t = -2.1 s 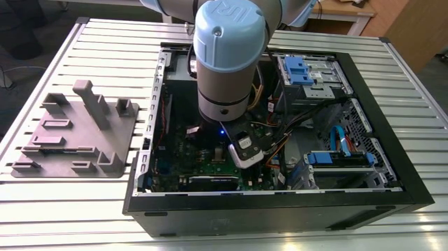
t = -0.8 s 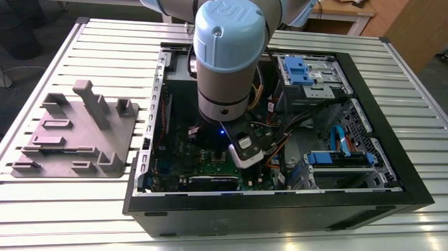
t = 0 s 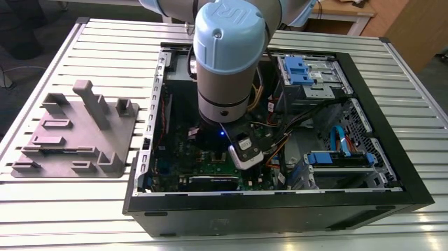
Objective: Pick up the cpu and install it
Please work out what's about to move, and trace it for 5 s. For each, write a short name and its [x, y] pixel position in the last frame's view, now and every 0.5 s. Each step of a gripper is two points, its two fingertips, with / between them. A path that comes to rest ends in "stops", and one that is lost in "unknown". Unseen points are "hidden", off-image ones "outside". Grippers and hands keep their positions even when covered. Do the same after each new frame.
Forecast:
gripper: [221, 161]/[221, 161] [221, 162]/[221, 162] [221, 162]/[221, 162] [221, 161]/[221, 161] [222, 158]/[221, 158] [222, 156]/[222, 156] [222, 156]/[222, 156] [222, 156]/[222, 156] [222, 156]/[222, 156] [222, 154]/[222, 154] [222, 152]/[222, 152]

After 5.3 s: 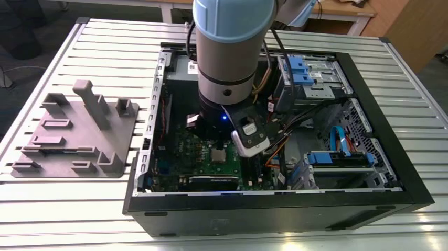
gripper: [222, 151]/[222, 151] [222, 151]/[222, 151] [224, 151]/[224, 151] [228, 151]/[227, 151] [232, 150]/[231, 150] stops

